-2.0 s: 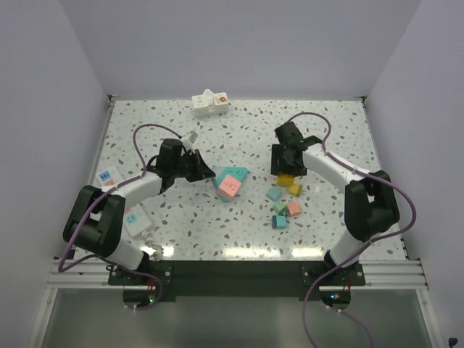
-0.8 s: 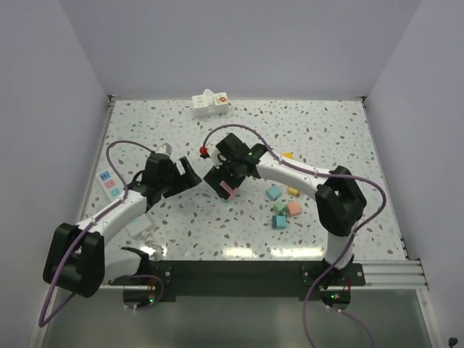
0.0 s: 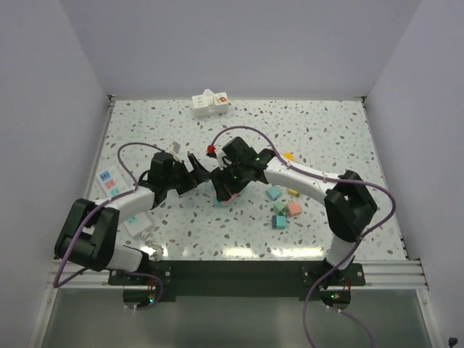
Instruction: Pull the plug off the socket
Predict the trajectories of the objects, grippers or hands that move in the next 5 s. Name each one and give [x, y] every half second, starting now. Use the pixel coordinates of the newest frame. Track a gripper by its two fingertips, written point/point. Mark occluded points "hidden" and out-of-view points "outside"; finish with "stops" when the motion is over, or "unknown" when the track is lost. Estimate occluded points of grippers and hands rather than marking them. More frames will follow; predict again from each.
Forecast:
pink cube plug: [229, 193] [230, 192] [232, 193] [243, 181] [249, 179] [279, 172] [290, 186] [290, 189] [286, 186] [286, 186] hidden
teal triangular socket: [225, 189] [224, 189] [227, 190] [231, 173] [229, 177] [212, 176] [153, 180] [144, 185] stops
small yellow plug: [295, 189] [295, 189] [295, 189] [295, 189] [295, 189] [295, 189] [296, 189] [299, 184] [300, 181] [300, 181] hidden
robot's left gripper: [197, 185]/[213, 176] [216, 182]/[230, 175] [227, 183]/[231, 180] [235, 168]/[239, 166] [230, 170]/[235, 169] [204, 170]/[210, 168] [142, 175]/[149, 171] [126, 186]/[139, 175] [120, 183]/[139, 167] [123, 181]/[141, 164] [128, 174]/[144, 158]
robot's right gripper: [219, 198]/[230, 189] [218, 198]/[229, 189] [221, 198]/[234, 190] [234, 183]/[246, 177] [238, 182]/[252, 176] [269, 174]/[286, 170] [282, 187]/[298, 186] [278, 183]/[304, 182] [265, 135]/[291, 136] [229, 114]/[250, 112] [212, 112]/[232, 108]

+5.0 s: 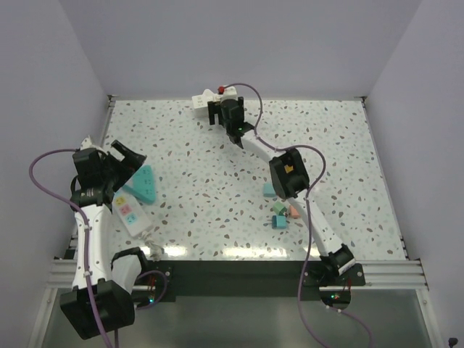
white triangular socket: [210, 101] [210, 101] [211, 100] [217, 154] [233, 207] [226, 199] [225, 197] [225, 197] [227, 198] [220, 199] [213, 199]
plain white cube plug: [202, 105] [202, 105] [203, 106] [214, 161] [227, 211] [227, 208] [229, 207] [229, 207] [229, 207] [224, 210] [216, 210]
white cube plug with orange picture: [221, 102] [221, 102] [223, 104] [232, 153] [245, 195] [243, 193] [244, 191] [244, 191] hidden hidden hidden
robot's left gripper: [128, 174]/[144, 157] [129, 175]/[145, 158] [131, 178]/[147, 161] [138, 174]/[154, 159] [184, 181]/[200, 175] [194, 184]/[210, 180] [190, 185]/[208, 179] [182, 184]/[201, 176] [175, 185]/[195, 177] [177, 193]/[197, 185] [182, 199]/[200, 191]
robot's right gripper: [213, 113]/[233, 109] [213, 104]/[232, 102] [216, 104]/[229, 102] [226, 149]/[237, 142] [237, 199]/[245, 186] [237, 198]/[247, 184] [237, 166]/[259, 155] [230, 184]/[256, 189] [220, 200]/[244, 210] [216, 205]/[234, 211] [208, 206]/[225, 208]

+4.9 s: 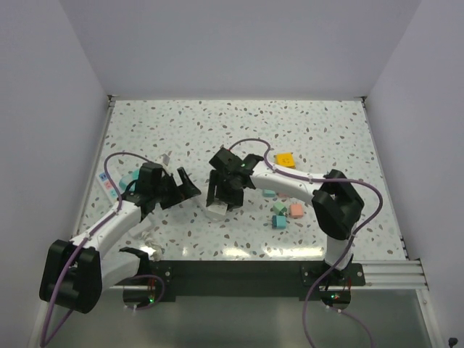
white triangular socket: [213, 199] [210, 199] [206, 198] [204, 197] [204, 197] [207, 197] [215, 195] [216, 189] [217, 185] [198, 185] [190, 187]
plain white cube plug: [217, 210] [213, 210] [208, 210] [208, 210] [209, 212] [211, 212] [222, 208] [224, 201] [226, 196] [238, 193] [266, 191]
white cube plug with orange picture: hidden hidden hidden hidden hidden hidden hidden [231, 174] [232, 171] [210, 170] [201, 171]
robot's left gripper: [181, 200]/[200, 192] [185, 204]/[200, 194] [190, 201]/[201, 194] [191, 199]/[198, 196] [193, 201]/[200, 198] [193, 202]/[200, 199] [203, 196]/[209, 194] [197, 192]/[203, 189] [201, 185]/[207, 183] [195, 185]/[201, 182] [180, 184]/[186, 181]
robot's right gripper: [209, 206]/[226, 209] [205, 205]/[221, 211] [198, 205]/[212, 213] [199, 206]/[214, 214] [200, 211]/[216, 218] [202, 212]/[216, 220] [216, 205]/[230, 213] [214, 199]/[227, 205] [223, 192]/[235, 199] [222, 190]/[235, 197] [260, 186]/[274, 191]

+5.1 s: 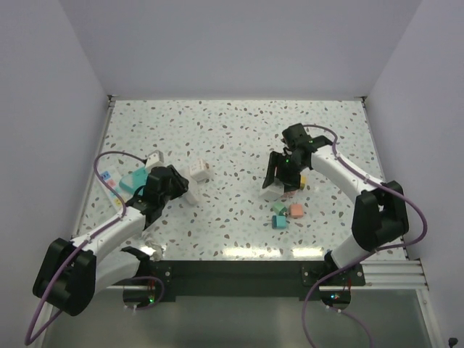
white triangular socket: [189, 187] [197, 190] [201, 192] [204, 194] [205, 194] [203, 195] [206, 193] [213, 188] [218, 184] [221, 180] [184, 181]
plain white cube plug: [273, 191] [274, 196] [275, 200] [276, 205] stops
white cube plug with orange picture: [200, 171] [210, 175] [215, 178] [220, 181] [221, 182] [220, 183] [222, 181] [231, 177] [238, 176] [241, 173] [250, 177]
small green plug: [280, 208] [283, 210] [286, 212] [289, 215] stops
robot's left gripper: [181, 184]/[187, 181] [189, 186]/[195, 184] [194, 187]/[201, 185] [196, 188]/[202, 186] [197, 188]/[203, 186] [196, 191]/[208, 187] [201, 189]/[207, 187] [207, 183]/[214, 181] [212, 180]/[218, 178] [215, 175]/[221, 174] [179, 175]/[187, 173]
robot's right gripper: [265, 187]/[279, 192] [266, 189]/[287, 192] [246, 167]/[268, 170] [218, 174]/[236, 184] [213, 176]/[223, 184] [212, 176]/[221, 186] [214, 177]/[223, 187] [225, 172]/[235, 181] [231, 169]/[240, 180] [238, 166]/[246, 176] [244, 172]/[253, 182]

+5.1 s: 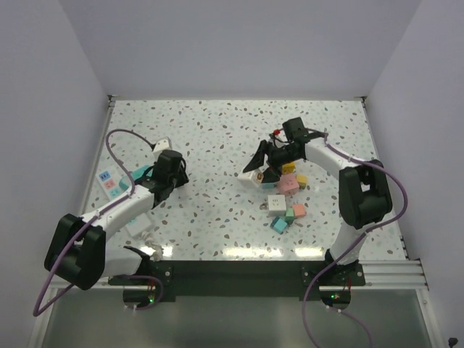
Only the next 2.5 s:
pink cube plug: [288, 184] [288, 184] [296, 186] [302, 189] stops
teal triangular socket: [138, 181] [143, 188] stops
white triangular socket: [178, 181] [151, 176] [151, 170] stops
white cube plug with orange picture: [251, 178] [273, 176] [278, 178] [279, 185] stops
robot's left gripper: [177, 176]/[184, 174] [148, 171]/[155, 168] [141, 167]/[158, 158] [141, 159]/[161, 149] [148, 155]/[168, 149] [157, 156]/[176, 152]
robot's right gripper: [245, 172]/[254, 181] [266, 172]/[279, 177] [272, 172]/[289, 176] [278, 155]/[302, 159] [296, 160]/[321, 164] [314, 183]/[340, 187]

